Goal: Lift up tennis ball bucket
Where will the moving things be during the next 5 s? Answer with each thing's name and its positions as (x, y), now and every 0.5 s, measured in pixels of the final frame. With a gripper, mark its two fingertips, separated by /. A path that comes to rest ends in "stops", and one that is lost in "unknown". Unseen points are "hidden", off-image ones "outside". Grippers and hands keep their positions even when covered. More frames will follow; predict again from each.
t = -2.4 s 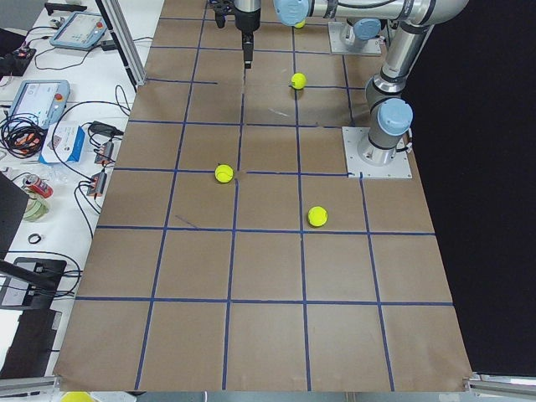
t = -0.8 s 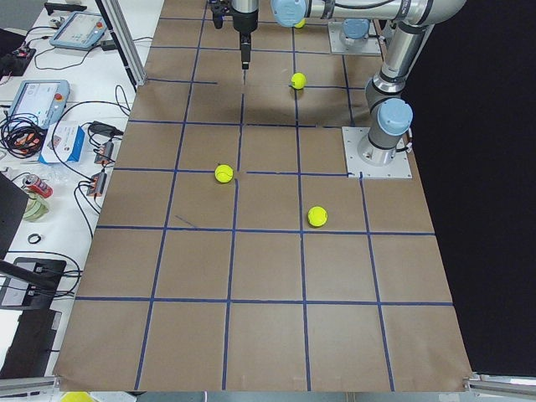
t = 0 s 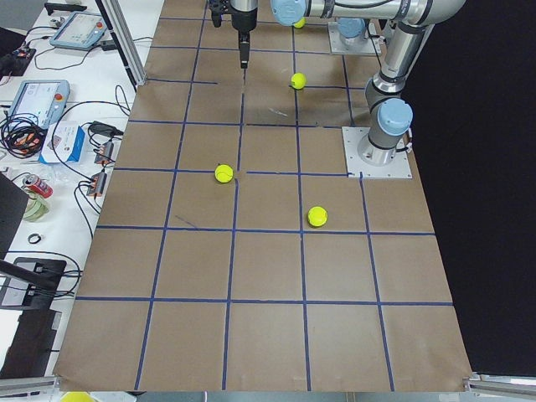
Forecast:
clear tennis ball can: hidden hidden hidden hidden hidden hidden (204, 3) (210, 16) (221, 42) (232, 68) (240, 79)
robot's right gripper: outside outside outside outside outside outside outside (211, 30)/(201, 24) (228, 66)/(214, 64) (241, 80)/(226, 80) (249, 88)/(234, 89)

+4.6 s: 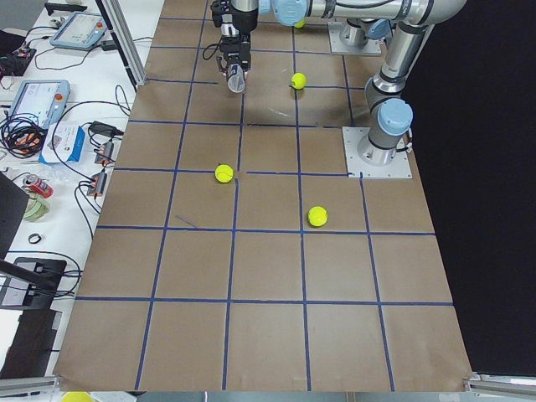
clear tennis ball can: (235, 75) (241, 81) (245, 84) (245, 84) (245, 84) (245, 84) (245, 84) (245, 83) (242, 77) (233, 69) (222, 63)
robot's left gripper: (245, 69)/(244, 52) (245, 68)/(244, 52) (245, 69)/(243, 52) (246, 69)/(245, 52) (248, 70)/(246, 49) (243, 87)/(240, 66) (244, 97)/(241, 77) (247, 95)/(244, 74) (243, 87)/(239, 71) (235, 63)/(234, 62) (226, 46)/(226, 45)
robot's right gripper: (243, 82)/(229, 83) (251, 87)/(234, 89) (243, 72)/(224, 72) (239, 32)/(222, 29) (248, 1)/outside outside outside outside stops

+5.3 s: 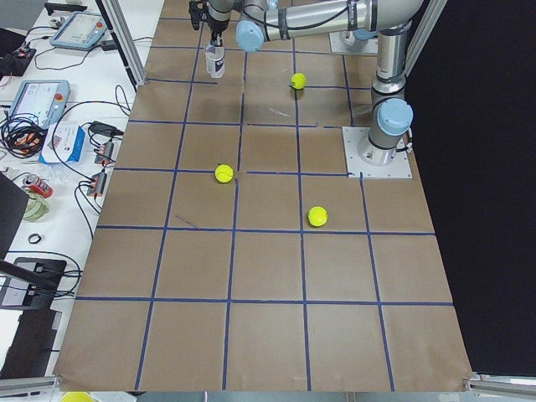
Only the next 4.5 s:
clear tennis ball can: (215, 59) (214, 65) (212, 70) (210, 74) (208, 77) (208, 79) stops
robot's left gripper: (214, 46)/(214, 45) (212, 46)/(213, 45) (212, 52)/(212, 51) (211, 52)/(211, 51) (209, 58)/(209, 57) (209, 62)/(211, 59) (212, 51)/(217, 42) (235, 50)/(240, 36) (254, 63)/(255, 46) (251, 64)/(251, 47)

